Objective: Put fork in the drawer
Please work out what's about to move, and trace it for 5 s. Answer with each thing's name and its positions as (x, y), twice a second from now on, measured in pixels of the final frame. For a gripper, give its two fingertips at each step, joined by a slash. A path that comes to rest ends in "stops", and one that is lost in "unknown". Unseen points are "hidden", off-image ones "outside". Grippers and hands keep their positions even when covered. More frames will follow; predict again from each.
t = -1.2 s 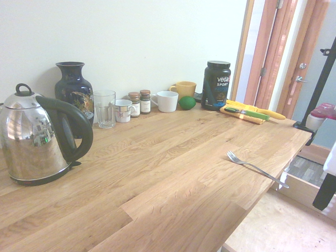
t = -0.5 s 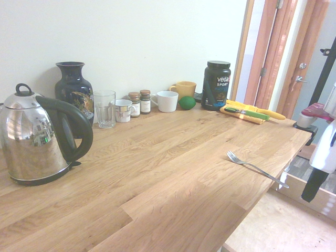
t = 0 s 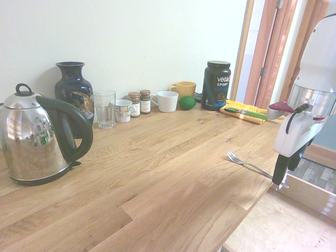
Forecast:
silver metal fork: (258, 169) (258, 169) (258, 169) (258, 169) (257, 170) (257, 171) (256, 171) (256, 166) (268, 170) (290, 181) (302, 196)
white robot gripper with black fingers: (276, 184)/(291, 170) (262, 178)/(278, 166) (250, 172)/(267, 161) (245, 169)/(260, 160) (246, 169)/(256, 163) (248, 169)/(253, 166) (248, 169)/(252, 167) (247, 164)/(251, 162) (261, 168)/(264, 166) (284, 181)/(288, 179) (297, 197)/(301, 194)

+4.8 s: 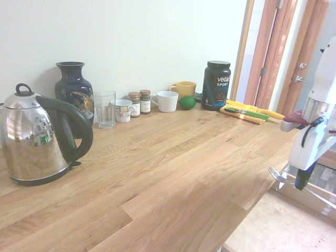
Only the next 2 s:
silver metal fork: (303, 188) (300, 208) (297, 227) (295, 240) (293, 242)
white robot gripper with black fingers: (298, 189)/(302, 186) (296, 208)/(299, 206) (294, 228)/(297, 225) (293, 242)/(298, 237) (293, 248)/(303, 237)

